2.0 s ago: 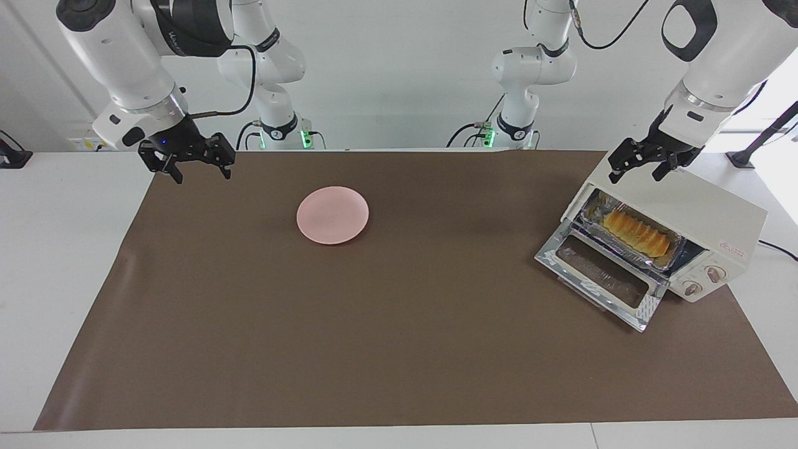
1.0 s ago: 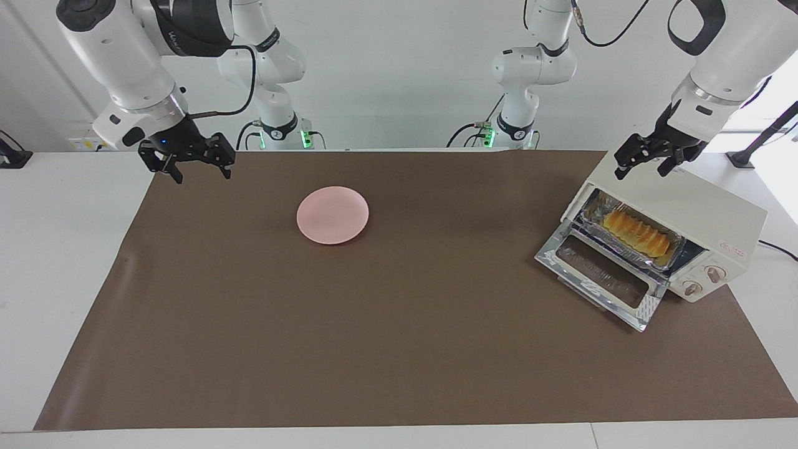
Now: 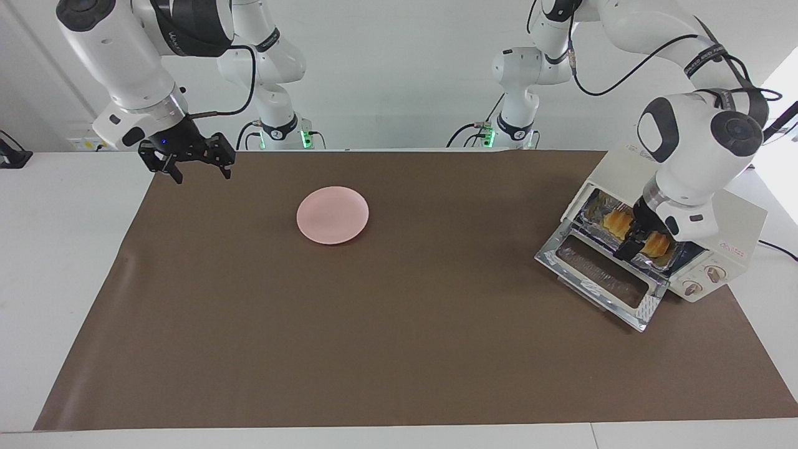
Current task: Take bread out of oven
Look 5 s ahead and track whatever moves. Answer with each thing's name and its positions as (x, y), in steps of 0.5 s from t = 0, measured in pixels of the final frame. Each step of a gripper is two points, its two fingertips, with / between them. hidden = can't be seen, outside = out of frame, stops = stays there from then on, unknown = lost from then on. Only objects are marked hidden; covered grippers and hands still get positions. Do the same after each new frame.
yellow ridged bread: (636, 233) (636, 233) (635, 236) (603, 261) (527, 264) (495, 261) (463, 257) (441, 254) stops
foil tray: (630, 231) (630, 231) (628, 233) (598, 255) (527, 258) (494, 254) (460, 250) (438, 247) stops
robot's left gripper: (621, 257)/(636, 228) (601, 261)/(614, 233) (595, 259)/(602, 243) (574, 258)/(574, 258) (469, 245)/(469, 245) (416, 239)/(416, 239) (407, 241)/(416, 240) (494, 224)/(527, 211) (591, 196)/(622, 181) (586, 166)/(621, 157) (601, 161)/(639, 156)
robot's right gripper: (182, 180)/(227, 175) (182, 180)/(227, 175) (182, 180)/(227, 175) (182, 180)/(227, 175) (182, 180)/(227, 175) (180, 175)/(225, 171) (178, 174)/(223, 171) (191, 174)/(236, 169) (274, 196)/(316, 194) (346, 225)/(384, 225) (388, 257)/(423, 259)

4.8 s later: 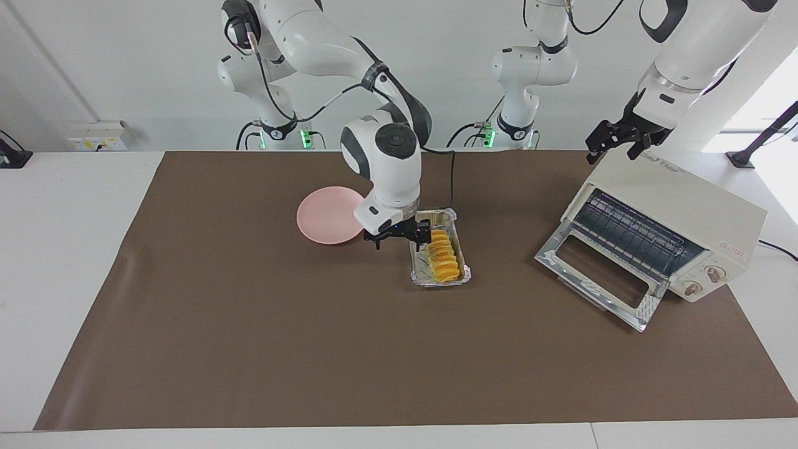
yellow ridged bread: (441, 254) (441, 254) (441, 255) (441, 257) (421, 260) (357, 281) (317, 305) (311, 309) stops
foil tray: (438, 247) (438, 247) (437, 247) (437, 248) (414, 250) (347, 272) (306, 295) (300, 299) stops
robot's left gripper: (594, 161)/(632, 156) (603, 162)/(640, 157) (600, 176)/(638, 171) (592, 183)/(630, 179) (599, 181)/(638, 176) stops
robot's right gripper: (380, 248)/(416, 250) (393, 263)/(427, 264) (398, 267)/(419, 268) (411, 267)/(411, 267) (391, 269)/(392, 269) (313, 292)/(314, 292) (278, 317)/(278, 317) (275, 319)/(278, 319) (263, 301)/(295, 298) (280, 296)/(318, 295) (284, 303)/(318, 302)

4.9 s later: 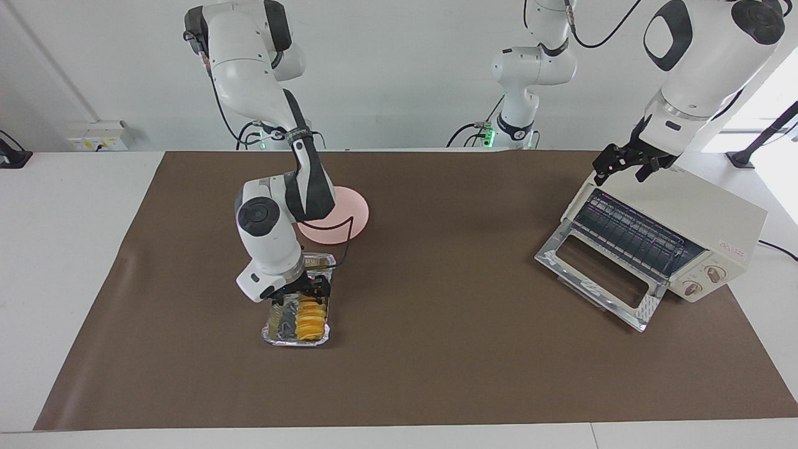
yellow ridged bread: (311, 309) (307, 311) (303, 309) (295, 294) (309, 234) (333, 213) stops
robot's right gripper: (283, 303)/(319, 302) (295, 305)/(309, 304) (298, 302)/(302, 302) (294, 281)/(297, 280) (307, 221)/(310, 221) (332, 200)/(335, 200) (331, 208)/(333, 208) (323, 209)/(343, 208) (291, 208)/(327, 206) (220, 175)/(263, 169) (175, 159)/(220, 153)

